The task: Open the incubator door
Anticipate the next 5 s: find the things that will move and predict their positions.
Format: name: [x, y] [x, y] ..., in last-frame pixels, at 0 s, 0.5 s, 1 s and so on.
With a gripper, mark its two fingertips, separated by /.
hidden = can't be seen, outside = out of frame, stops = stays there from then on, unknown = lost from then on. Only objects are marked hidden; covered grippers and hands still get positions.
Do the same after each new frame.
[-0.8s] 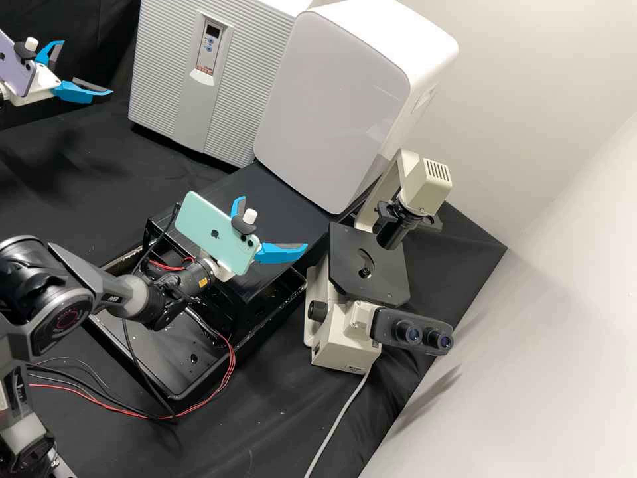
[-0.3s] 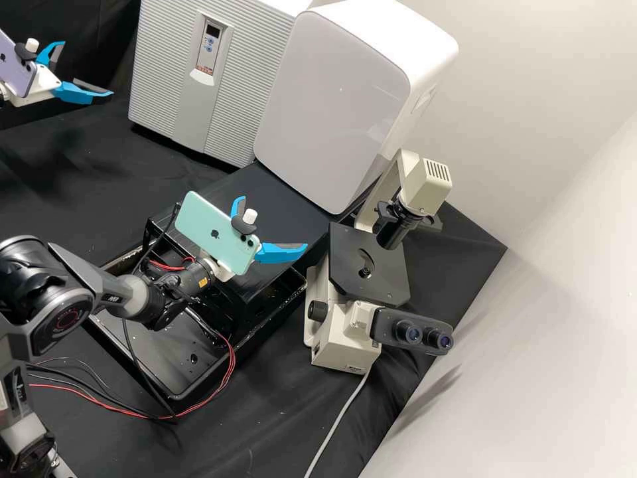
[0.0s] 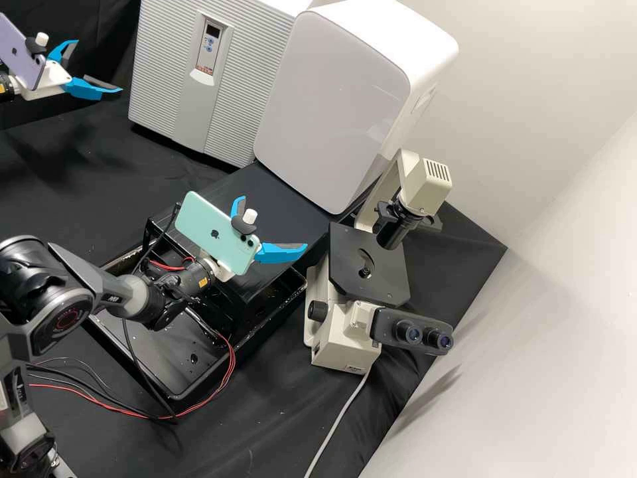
left gripper: [79, 41]/[122, 90] [117, 27]/[151, 77] [144, 22]/[171, 71] [148, 30]/[177, 76] [148, 34]/[176, 78] [147, 35]/[174, 78] [146, 36]/[172, 74] [145, 37]/[168, 66] [144, 39]/[162, 62] [143, 41]/[158, 61] [141, 43]/[154, 60]

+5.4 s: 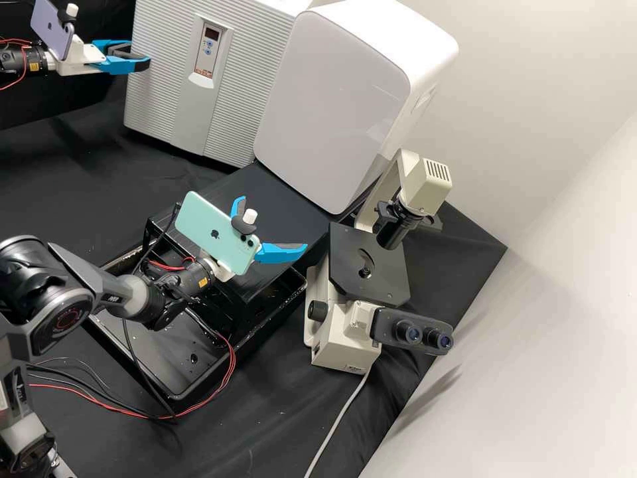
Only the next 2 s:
white ribbed incubator door: [206, 78] [204, 83] [207, 91] [214, 103] [222, 110]
left gripper: [139, 45]/[151, 62] [126, 62]/[135, 77] [121, 71]/[124, 82] [116, 74]/[117, 84] [71, 36]/[77, 47]

